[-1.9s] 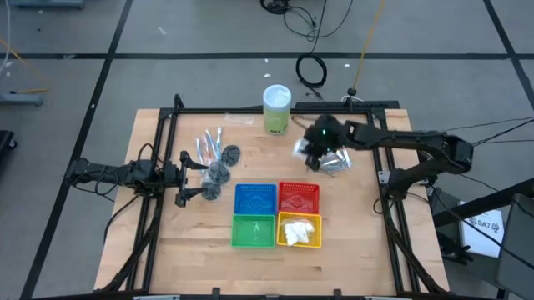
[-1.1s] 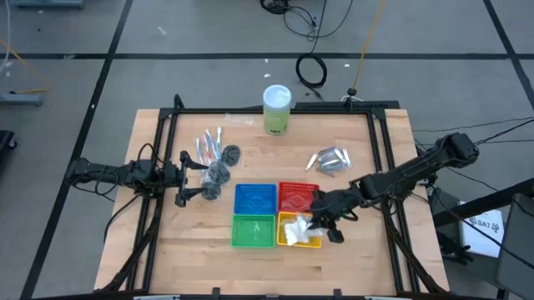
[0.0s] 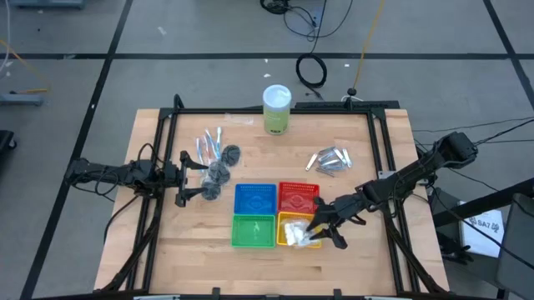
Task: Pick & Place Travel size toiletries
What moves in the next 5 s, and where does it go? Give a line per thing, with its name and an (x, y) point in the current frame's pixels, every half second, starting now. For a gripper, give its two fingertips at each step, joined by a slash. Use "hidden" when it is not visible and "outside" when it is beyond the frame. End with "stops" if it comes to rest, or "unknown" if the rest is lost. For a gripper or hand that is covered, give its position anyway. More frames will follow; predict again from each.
robot's right gripper: (310, 239)/(306, 231) (309, 238)/(304, 228) (306, 241)/(302, 233) (301, 236)/(301, 235) (300, 235)/(300, 234) (308, 192)/(308, 189) (337, 146)/(345, 141) (341, 149)/(348, 145) (342, 153)/(349, 148) (343, 158)/(348, 155) (344, 158)/(346, 157)

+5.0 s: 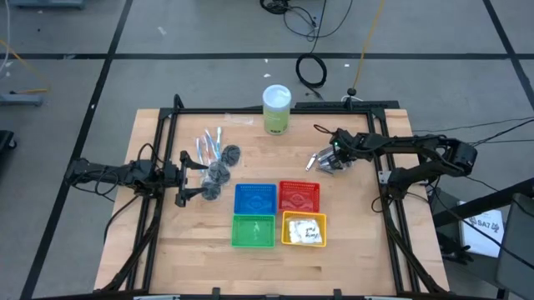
wrapped silver nail clipper: (331, 163) (331, 162) (332, 161) (327, 159) (318, 166) (305, 185) (297, 197) (297, 199) (294, 203) stops
robot's right gripper: (344, 158)/(346, 157) (343, 154)/(345, 153) (341, 147)/(343, 146) (328, 147)/(330, 146) (309, 167)/(310, 165) (295, 193)/(294, 191) (292, 199)/(292, 196) (292, 199)/(292, 195) (291, 201)/(291, 193) (302, 182)/(303, 174) (320, 156)/(324, 149)

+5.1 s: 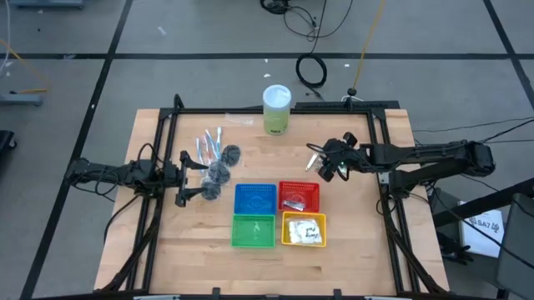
wrapped silver nail clipper: hidden hidden (338, 158) (336, 159) (335, 160) (335, 160) (335, 160) (335, 160) (335, 160) (334, 159) (328, 152)
robot's right gripper: (320, 154)/(325, 147) (333, 151)/(341, 146) (336, 155)/(344, 150) (336, 153)/(343, 149) (336, 153)/(342, 150) (338, 153)/(341, 151) (338, 153)/(340, 151) (338, 153)/(340, 151) (337, 150)/(339, 149) (335, 148)/(337, 147) (323, 149)/(324, 148)

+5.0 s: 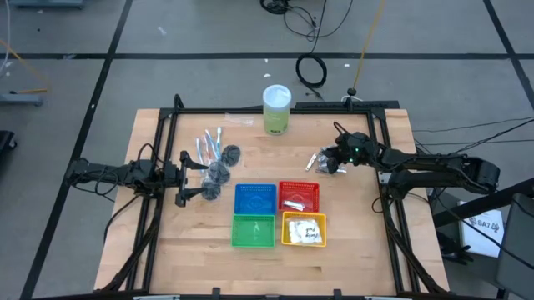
wrapped silver nail clipper: (328, 152) (320, 158) (314, 174) (304, 188) (297, 197) (297, 201) stops
robot's right gripper: (323, 149)/(324, 148) (315, 155)/(316, 153) (308, 171)/(308, 168) (301, 188)/(301, 185) (291, 199)/(291, 196) (291, 201)/(292, 198) (291, 203)/(291, 197) (293, 197)/(293, 189) (309, 165)/(312, 157) (315, 158)/(319, 151) (322, 152)/(326, 146)

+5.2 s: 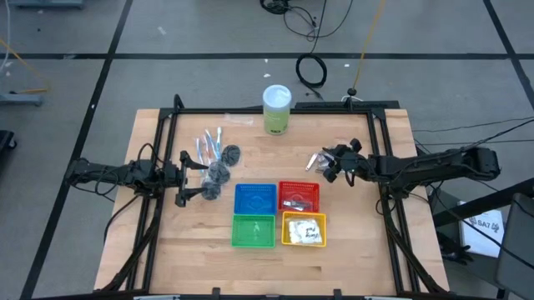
robot's right gripper: (324, 154)/(329, 149) (324, 159)/(329, 154) (318, 163)/(324, 155) (318, 170)/(322, 161) (316, 173)/(319, 164) (320, 179)/(322, 170) (322, 178)/(324, 173) (322, 176)/(322, 175) (322, 176)/(322, 175) (318, 174)/(319, 173) (315, 171)/(315, 170)

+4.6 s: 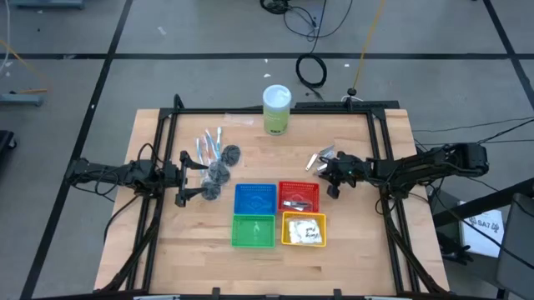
wrapped silver nail clipper: (321, 173) (318, 171) (314, 168) (313, 167) (311, 169) (310, 181) (304, 188) (298, 195) (296, 198) stops
robot's right gripper: (317, 174)/(318, 173) (314, 171)/(314, 170) (311, 168)/(312, 167) (310, 166)/(310, 165) (308, 168)/(308, 167) (306, 180)/(306, 179) (307, 192)/(307, 191) (296, 197)/(296, 196) (293, 199)/(293, 198) stops

